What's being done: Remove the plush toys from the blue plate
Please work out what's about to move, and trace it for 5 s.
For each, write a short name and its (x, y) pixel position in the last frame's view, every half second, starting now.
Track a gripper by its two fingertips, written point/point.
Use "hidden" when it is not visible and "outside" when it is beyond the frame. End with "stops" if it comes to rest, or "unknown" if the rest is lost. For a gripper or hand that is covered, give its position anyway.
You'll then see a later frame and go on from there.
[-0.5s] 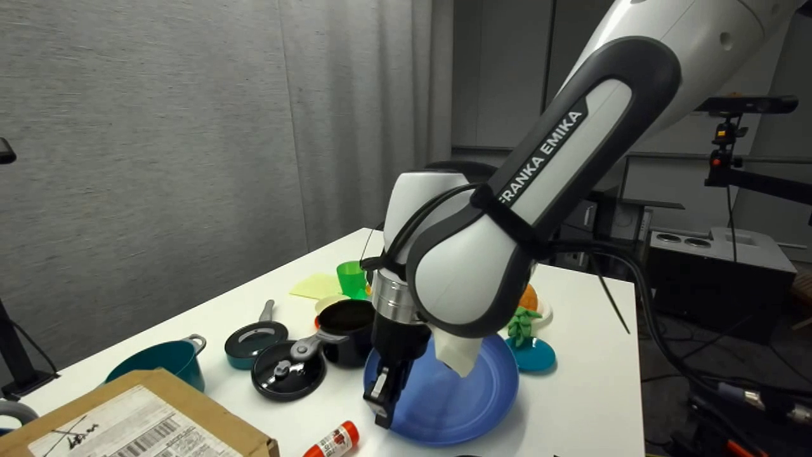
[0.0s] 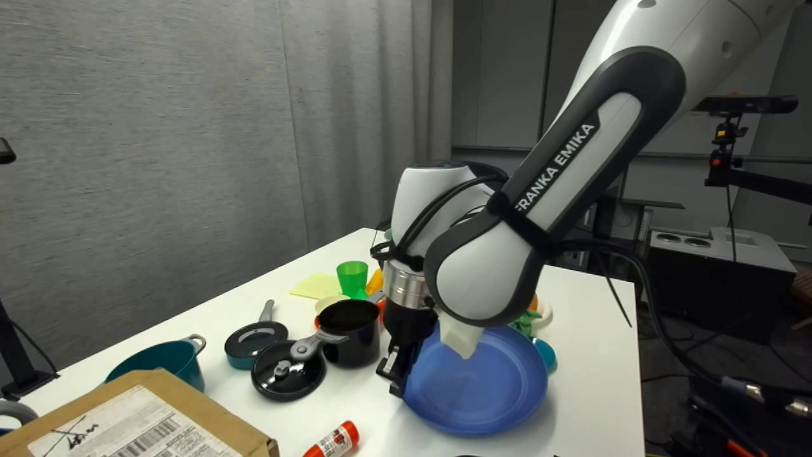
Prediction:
blue plate: (473, 378) (473, 379) (472, 380) (472, 380) (472, 380) (472, 380) (471, 371) (466, 354) (459, 338) (452, 322) (452, 322)
gripper: (397, 393)/(396, 394) (388, 407)/(388, 407) (446, 425)/(446, 425) (467, 412)/(467, 413) (462, 422)/(462, 422) (461, 435)/(461, 436) (458, 447)/(458, 448) (450, 407)/(450, 407) (443, 365)/(443, 365) (423, 336)/(423, 336) (390, 283)/(390, 283)

